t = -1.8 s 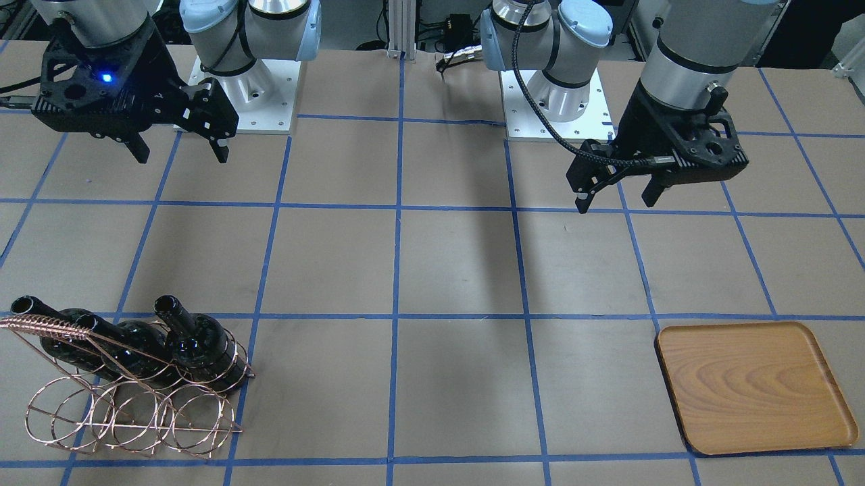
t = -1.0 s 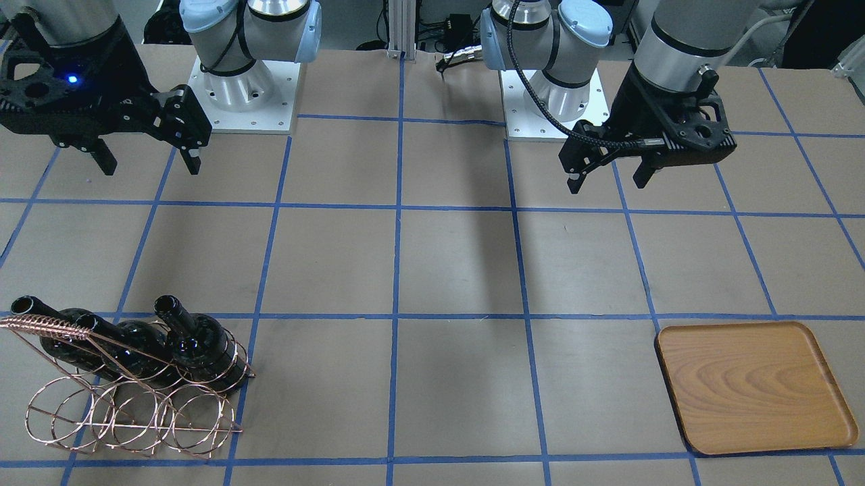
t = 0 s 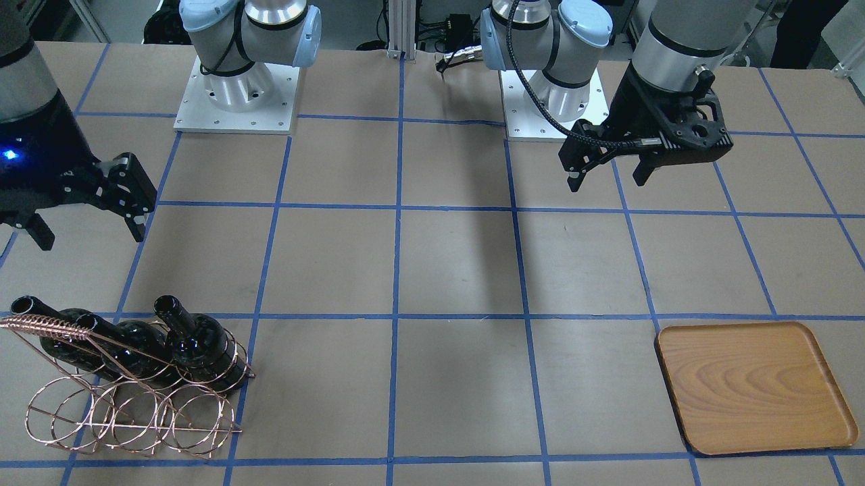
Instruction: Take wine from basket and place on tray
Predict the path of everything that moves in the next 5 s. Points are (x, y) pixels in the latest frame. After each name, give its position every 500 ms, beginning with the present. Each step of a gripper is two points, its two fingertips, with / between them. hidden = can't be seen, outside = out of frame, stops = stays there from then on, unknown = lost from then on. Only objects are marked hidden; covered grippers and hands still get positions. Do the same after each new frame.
robot's right gripper: (139, 249)/(55, 257) (124, 281)/(54, 289) (113, 300)/(47, 307) (115, 310)/(52, 318) (117, 320)/(56, 327) (116, 326)/(61, 333) (117, 334)/(62, 341) (121, 339)/(68, 346) (119, 341)/(72, 347) (111, 343)/(83, 347) (119, 340)/(69, 346)

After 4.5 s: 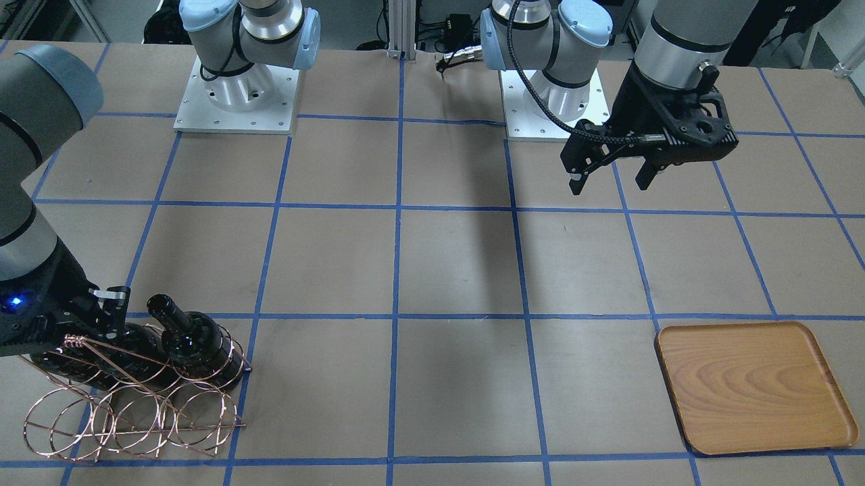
robot's right gripper: (111, 343)/(82, 347) (118, 340)/(70, 346) (117, 339)/(70, 345) (116, 338)/(73, 343) (111, 336)/(85, 339) (115, 331)/(88, 334) (122, 329)/(82, 334) (126, 323)/(89, 328) (125, 320)/(97, 323) (122, 318)/(96, 321) (112, 311)/(85, 314)

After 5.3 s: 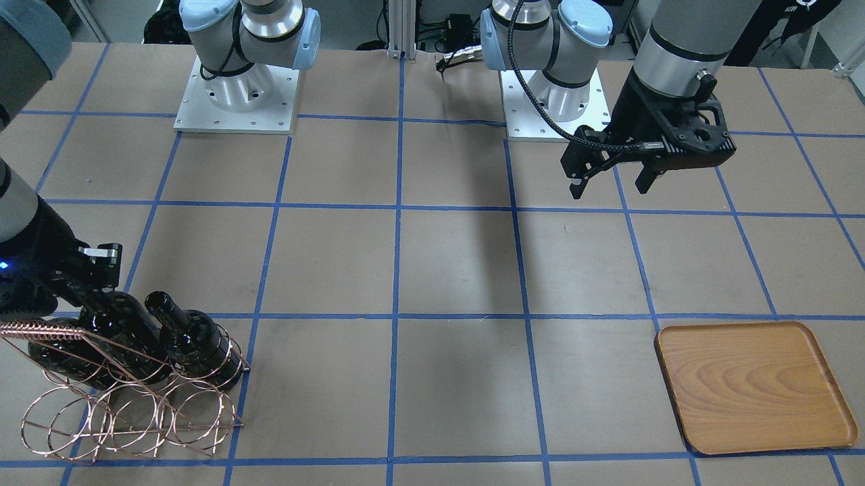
dark wine bottle: (127, 332) (127, 292) (142, 259) (188, 242) (263, 234) (353, 231) (386, 239) (418, 248) (435, 252) stops
robot's left gripper: (636, 190)/(576, 194) (635, 190)/(576, 195) (636, 189)/(577, 193) (642, 188)/(581, 192) (646, 184)/(584, 188) (641, 165)/(579, 168) (626, 140)/(567, 141) (629, 150)/(569, 150) (630, 153)/(570, 153) (624, 155)/(565, 156) (578, 162)/(518, 160)
robot's right gripper: (108, 293)/(81, 296) (108, 240)/(80, 243) (109, 203)/(81, 207) (150, 185)/(123, 189) (271, 175)/(246, 178) (376, 185)/(354, 186) (434, 198)/(414, 198) (438, 202)/(419, 202) (448, 203)/(409, 203) (417, 190)/(356, 187) (320, 202)/(252, 198)

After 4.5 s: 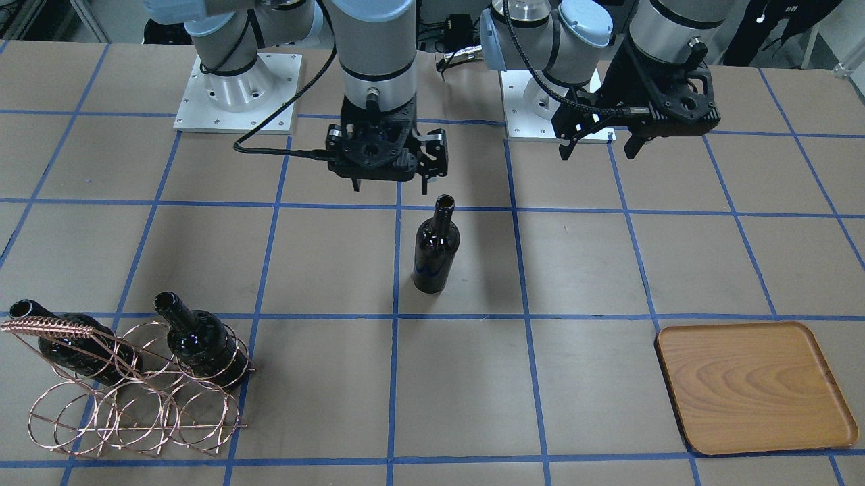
dark wine bottle: (435, 252) (435, 252) (435, 252) (435, 252) (435, 252) (435, 252) (435, 252) (435, 252) (434, 252) (537, 281) (651, 309)
robot's left gripper: (625, 155)/(565, 155) (583, 162)/(523, 159) (521, 185)/(461, 185) (483, 203)/(424, 204) (462, 210)/(406, 211) (461, 207)/(405, 207) (457, 211)/(409, 212) (447, 213)/(421, 213) (450, 215)/(430, 214) (525, 232)/(503, 231) (697, 262)/(675, 262)
robot's right gripper: (424, 191)/(363, 188) (327, 201)/(259, 197) (276, 193)/(204, 194) (252, 194)/(180, 194) (230, 198)/(159, 196) (228, 193)/(157, 191) (226, 166)/(153, 164) (225, 161)/(152, 158) stops

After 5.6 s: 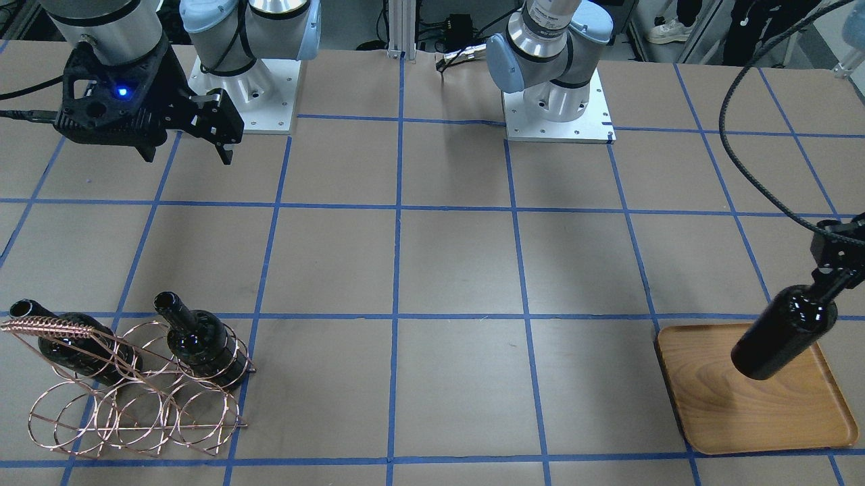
dark wine bottle: (787, 329) (795, 329) (804, 328) (797, 328) (786, 328) (769, 330) (761, 331) stops
robot's left gripper: (833, 283)/(808, 281) outside/(856, 290) (864, 293)/(841, 289) (855, 294)/(832, 290) (844, 296)/(822, 292) (824, 298)/(803, 294) (814, 302)/(793, 299) (816, 302)/(789, 298) (830, 295)/(785, 288) (818, 278)/(769, 271) (739, 260)/(686, 257)

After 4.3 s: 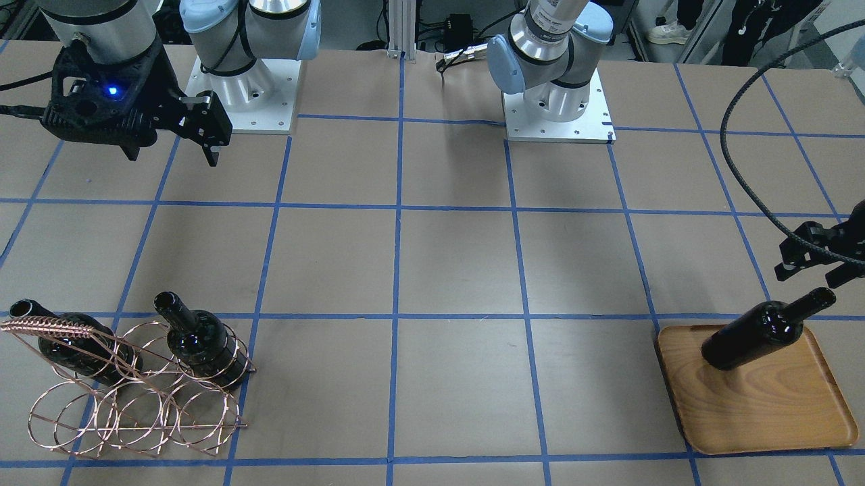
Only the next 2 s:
robot's left gripper: (823, 283)/(777, 276) (780, 266)/(727, 261) (668, 241)/(615, 239) (614, 209)/(558, 207) (615, 204)/(555, 203)
robot's right gripper: (213, 161)/(139, 156) (218, 160)/(146, 155) (234, 155)/(163, 153) stops

